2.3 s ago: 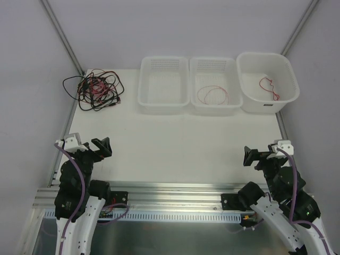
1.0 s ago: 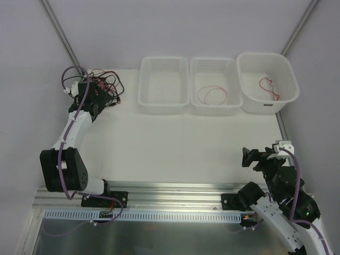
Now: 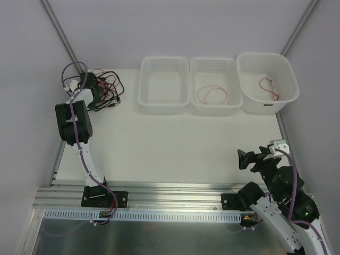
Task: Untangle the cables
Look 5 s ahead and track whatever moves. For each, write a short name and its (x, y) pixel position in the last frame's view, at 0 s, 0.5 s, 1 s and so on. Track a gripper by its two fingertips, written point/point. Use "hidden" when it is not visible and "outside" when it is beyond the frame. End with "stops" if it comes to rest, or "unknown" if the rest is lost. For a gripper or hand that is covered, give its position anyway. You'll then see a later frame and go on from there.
tangle of black and red cables: (97, 90) (106, 103) (116, 118) (136, 137) (166, 149) (186, 144) stops
short black cable: (97, 91) (106, 104) (115, 119) (134, 137) (164, 147) (183, 142) (183, 143) (183, 143) (183, 143) (183, 143) (180, 139)
long thick black cable: (93, 89) (102, 102) (113, 116) (133, 133) (165, 143) (187, 137) (187, 138) (187, 138) (187, 138) (187, 138) (185, 135)
robot's left gripper: (96, 106)/(101, 94) (99, 103)/(99, 103) (102, 121)/(103, 120) (127, 148)/(127, 147) (146, 161)/(146, 161) (168, 143)/(174, 144) (146, 151)/(163, 154) (147, 155)/(163, 156) (171, 130)/(182, 136) (180, 136)/(180, 136) (180, 113)/(180, 114)
robot's right gripper: (239, 150)/(260, 147) (239, 150)/(260, 147) (237, 151)/(257, 146) (230, 145)/(250, 138) (210, 155)/(225, 149) (205, 154)/(221, 149) (208, 154)/(223, 150) (205, 151)/(219, 147) (200, 153)/(213, 148) (201, 153)/(214, 147) (202, 151)/(215, 145)

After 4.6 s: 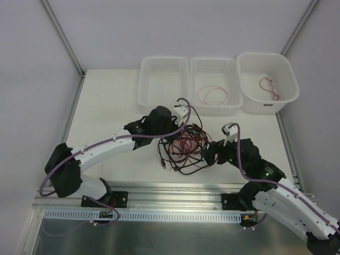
tangle of black and red cables: (185, 145) (183, 143) (182, 145) (180, 146) (179, 146) (179, 147) (181, 148) (179, 148) (181, 148) (182, 148) (187, 145)
short black cable: (183, 142) (178, 137) (177, 138) (171, 134) (166, 133) (162, 132) (153, 134) (157, 136) (158, 135) (156, 134) (157, 130)
long thick black cable: (186, 137) (184, 134) (182, 136) (179, 133) (175, 132) (171, 131) (167, 137) (168, 139) (169, 138) (168, 138) (170, 134)
robot's left gripper: (181, 133)/(181, 133) (179, 114)/(179, 115) (177, 124)/(178, 124) (168, 114)/(169, 114) (169, 119)/(169, 119) (148, 115)/(149, 115) (123, 111)/(124, 111) (144, 118)/(145, 119) (151, 119)/(152, 119) (146, 120)/(147, 120) (142, 121)/(143, 121)
robot's right gripper: (201, 153)/(214, 147) (201, 146)/(215, 140) (196, 142)/(208, 136) (189, 150)/(201, 145) (179, 147)/(188, 143) (204, 140)/(204, 140) (234, 144)/(235, 144) (198, 146)/(210, 142) (158, 160)/(167, 151) (140, 162)/(147, 154) (152, 154)/(152, 154)

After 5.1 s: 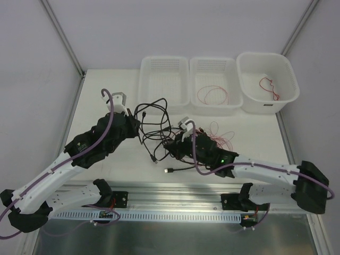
tangle of black and red cables: (189, 144) (197, 139) (200, 140) (204, 139) (208, 140) (208, 140) (209, 140) (209, 140) (208, 140) (200, 143) (192, 146)
short black cable: (157, 129) (164, 132) (173, 139) (183, 139) (190, 146) (192, 144) (192, 144) (192, 144) (191, 142) (185, 137) (180, 132)
long thick black cable: (171, 132) (182, 131) (190, 132) (199, 127) (206, 130) (209, 128) (209, 128) (209, 127) (210, 127) (201, 133) (191, 139)
robot's left gripper: (139, 121)/(140, 121) (134, 128)/(134, 128) (129, 140)/(141, 139) (131, 136)/(149, 140) (152, 141)/(166, 147) (163, 146)/(173, 154) (172, 165)/(180, 176) (186, 170)/(188, 174) (175, 151)/(175, 152) (151, 119)/(152, 120) (160, 109)/(160, 110)
robot's right gripper: (164, 145)/(164, 145) (211, 137)/(211, 137) (219, 137)/(219, 137) (231, 130)/(231, 130) (232, 134)/(232, 134) (236, 133)/(237, 133) (234, 132)/(234, 132) (233, 132)/(233, 132) (236, 140)/(236, 140) (222, 152)/(228, 152) (206, 150)/(219, 146)

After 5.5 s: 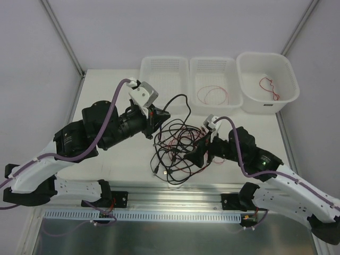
short black cable: (174, 126) (171, 113) (168, 120) (163, 130) (164, 130) (167, 128) (170, 126) (171, 123) (173, 120) (175, 112) (173, 101)
robot's left gripper: (170, 113)/(171, 114) (160, 89)/(161, 90) (170, 113)/(170, 113) (157, 125)/(158, 125) (163, 124)/(163, 125) (163, 126)/(163, 126) (159, 130)/(159, 130) (148, 114)/(148, 114) (147, 102)/(147, 103) (139, 103)/(139, 104) (141, 90)/(142, 90)
robot's right gripper: (184, 156)/(193, 144) (175, 152)/(185, 142) (170, 155)/(180, 147) (177, 149)/(189, 142) (174, 134)/(186, 128) (171, 125)/(173, 124) (196, 118)/(196, 118) (208, 117)/(208, 117) (208, 118)/(208, 118) (205, 124)/(205, 124) (202, 117)/(202, 117)

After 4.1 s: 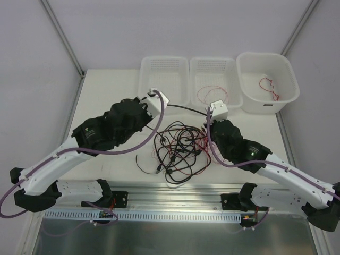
short black cable: (177, 121) (175, 109) (172, 98) (168, 80) (162, 54) (158, 60) (166, 73) (168, 83) stops
robot's left gripper: (146, 107)/(146, 108) (138, 101)/(139, 102) (143, 85)/(144, 85) (146, 62)/(147, 62) (144, 36)/(144, 36) (149, 45)/(149, 44) (157, 66)/(157, 66) (150, 88)/(161, 80) (142, 72)/(157, 66) (143, 133)/(157, 137) (133, 141)/(148, 146)
robot's right gripper: (210, 122)/(210, 121) (204, 124)/(204, 124) (203, 112)/(203, 112) (178, 103)/(190, 98) (186, 113)/(206, 105) (216, 137)/(235, 130) (220, 140)/(240, 134) (220, 141)/(239, 135) (218, 142)/(238, 135) (205, 151)/(223, 145) (191, 142)/(206, 138)

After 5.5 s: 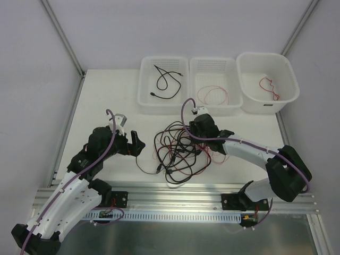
tangle of black and red cables: (184, 151) (185, 150) (188, 147) (190, 149) (192, 151) (194, 151) (197, 152) (200, 152) (201, 152) (195, 150) (192, 149)
long thick black cable: (181, 145) (182, 138) (192, 121) (196, 125) (197, 136) (209, 130) (205, 126) (195, 127) (197, 126) (200, 121) (201, 117)
robot's left gripper: (128, 139)/(145, 143) (127, 140)/(144, 144) (127, 140)/(144, 144) (127, 140)/(144, 144) (128, 141)/(145, 144) (130, 141)/(146, 145) (146, 138)/(158, 147) (174, 147)/(181, 161) (189, 161)/(190, 162) (189, 133)/(190, 133) (184, 104)/(185, 105)
robot's right gripper: (190, 136)/(194, 136) (193, 130)/(193, 130) (204, 102)/(205, 102) (214, 97)/(215, 96) (214, 123)/(214, 122) (237, 120)/(237, 120) (219, 109)/(220, 109) (204, 110)/(204, 110) (204, 111)/(205, 111) (197, 131)/(212, 124) (206, 138)/(221, 124)

